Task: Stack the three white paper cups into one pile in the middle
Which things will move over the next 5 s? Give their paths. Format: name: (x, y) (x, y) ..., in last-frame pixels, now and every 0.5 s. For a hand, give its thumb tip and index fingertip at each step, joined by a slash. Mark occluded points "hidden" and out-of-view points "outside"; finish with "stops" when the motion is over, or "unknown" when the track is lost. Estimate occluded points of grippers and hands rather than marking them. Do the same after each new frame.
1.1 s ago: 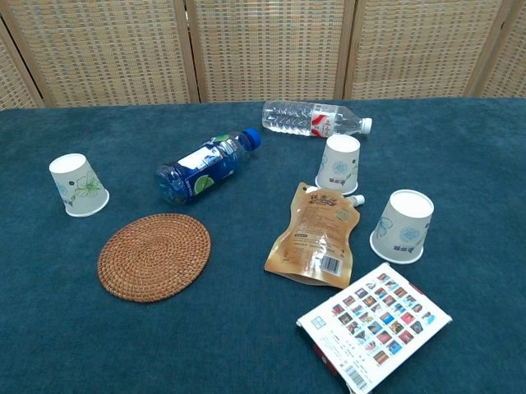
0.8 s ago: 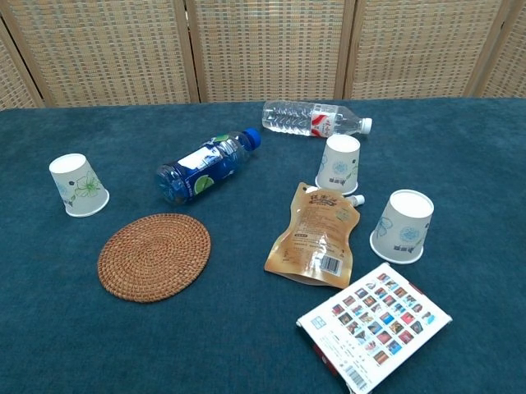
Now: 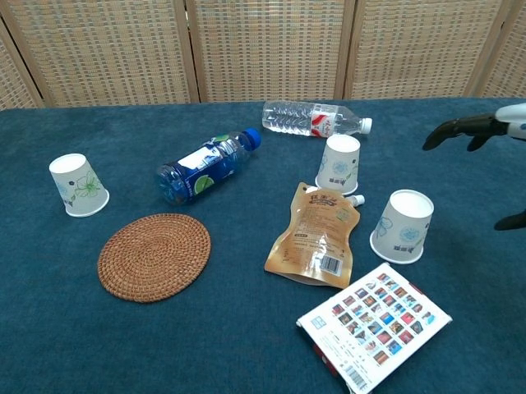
white paper cup with blue flowers: (402, 227) (401, 227) (398, 218) (381, 170) (348, 97) (341, 114) (344, 134) (339, 157) stops
left robot hand: outside outside outside outside outside outside outside outside outside (40, 182)/(76, 129) (64, 187)/(90, 155)
right robot hand: (495, 227)/(423, 149) (436, 227)/(387, 176) (413, 218)/(385, 189) (395, 169)/(369, 140) (358, 94)/(337, 68) (346, 111)/(328, 87) (359, 126)/(330, 86) (408, 141)/(359, 72) (501, 149)/(442, 66) outside outside

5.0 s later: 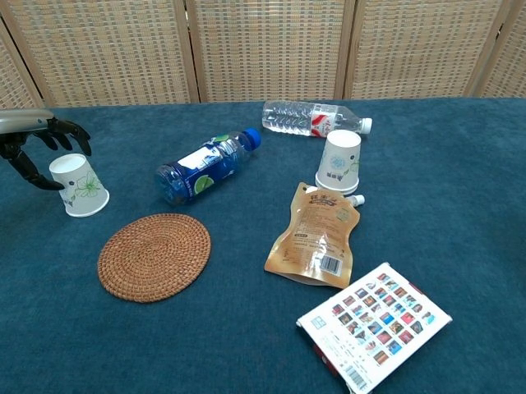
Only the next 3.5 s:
white paper cup with green flower: (79, 185) (79, 177) (153, 96) (257, 68) (340, 94) (346, 118) (339, 155) (339, 155)
left robot hand: (64, 187)/(90, 155) (74, 176)/(86, 153) (146, 92)/(159, 64) (252, 63)/(267, 33) (341, 90)/(357, 61) (352, 114)/(365, 85) (349, 127)/(381, 68) (276, 93)/(305, 20)

